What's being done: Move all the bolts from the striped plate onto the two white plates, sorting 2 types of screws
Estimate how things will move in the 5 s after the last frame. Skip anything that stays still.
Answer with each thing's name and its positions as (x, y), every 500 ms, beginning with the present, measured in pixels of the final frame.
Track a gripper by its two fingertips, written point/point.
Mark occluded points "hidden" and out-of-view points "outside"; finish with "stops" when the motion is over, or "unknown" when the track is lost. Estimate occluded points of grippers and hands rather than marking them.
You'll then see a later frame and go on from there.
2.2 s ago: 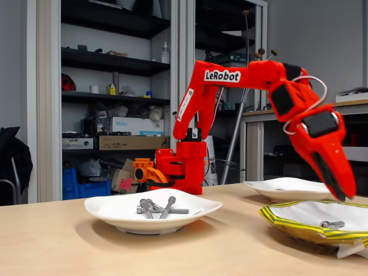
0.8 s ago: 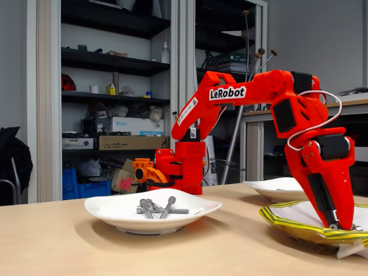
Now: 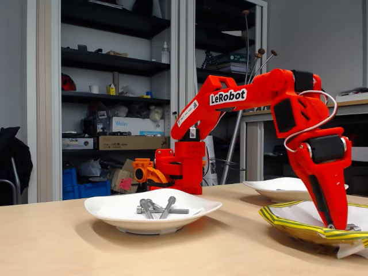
short silver bolt: (347, 228) (337, 226) (329, 209) (316, 182) (301, 176) (289, 186) (286, 190) stops
gripper: (324, 242)/(327, 243) (319, 239)/(319, 239) (319, 218)/(319, 218) (311, 170)/(311, 170) (291, 172)/(291, 172) (296, 175)/(292, 178) (346, 179)/(350, 175) (342, 195)/(356, 188) (321, 215)/(334, 213) (321, 225)/(332, 224) (332, 227)/(338, 227)

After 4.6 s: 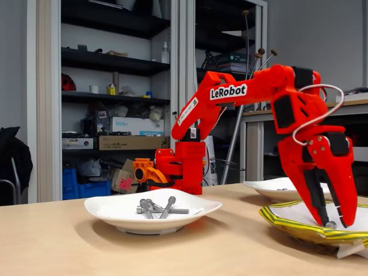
short silver bolt: (330, 226) (329, 226) (327, 226) (322, 224) (309, 212) (288, 183) (275, 165) hidden hidden hidden hidden
gripper: (324, 226)/(336, 225) (332, 228)/(338, 227) (320, 230)/(330, 230) (323, 228)/(324, 228) (314, 214)/(315, 214) (290, 182)/(291, 182) (286, 169)/(286, 169) (302, 174)/(301, 176) (334, 166)/(334, 166) (300, 169)/(300, 169) (249, 192)/(249, 192)

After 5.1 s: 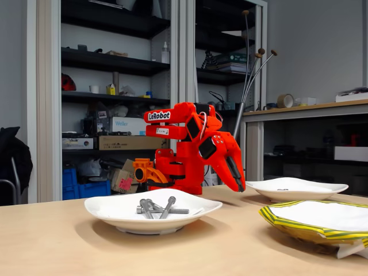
gripper: (244, 192)/(244, 192) (230, 194)/(230, 194) (225, 203)/(225, 203) stops

